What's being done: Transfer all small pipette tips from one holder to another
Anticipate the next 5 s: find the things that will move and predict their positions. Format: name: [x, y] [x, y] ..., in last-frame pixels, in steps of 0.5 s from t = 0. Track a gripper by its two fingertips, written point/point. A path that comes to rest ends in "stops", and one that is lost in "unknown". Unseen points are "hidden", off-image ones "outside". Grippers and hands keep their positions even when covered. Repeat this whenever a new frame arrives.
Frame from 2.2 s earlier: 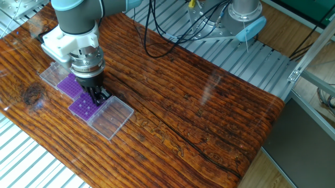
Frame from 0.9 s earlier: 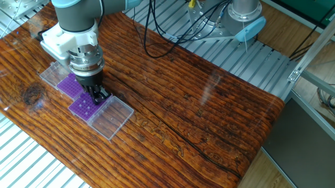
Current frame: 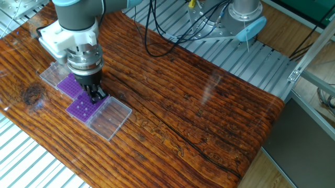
small clear pipette tip: [95, 102] [95, 99] [93, 95] [86, 87] [79, 79] [77, 75] [77, 74] [78, 74] stops
black robot gripper: [93, 102]/[95, 104] [92, 99]/[94, 101] [91, 95]/[93, 96] [84, 87]/[86, 88] [77, 79]/[79, 80] [74, 75]/[77, 76] [75, 74]/[77, 75] [76, 73]/[78, 75] stops

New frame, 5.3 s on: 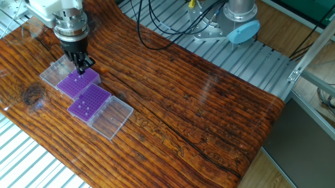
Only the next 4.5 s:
black robot gripper: [79, 74]/[81, 75] [79, 75]/[81, 77] [79, 77]/[82, 78] [80, 78]/[82, 79] [80, 78]/[83, 79] [81, 77]/[84, 79] [81, 76]/[84, 78] [81, 77]/[85, 79] [81, 80]/[85, 82] [80, 87]/[85, 90]

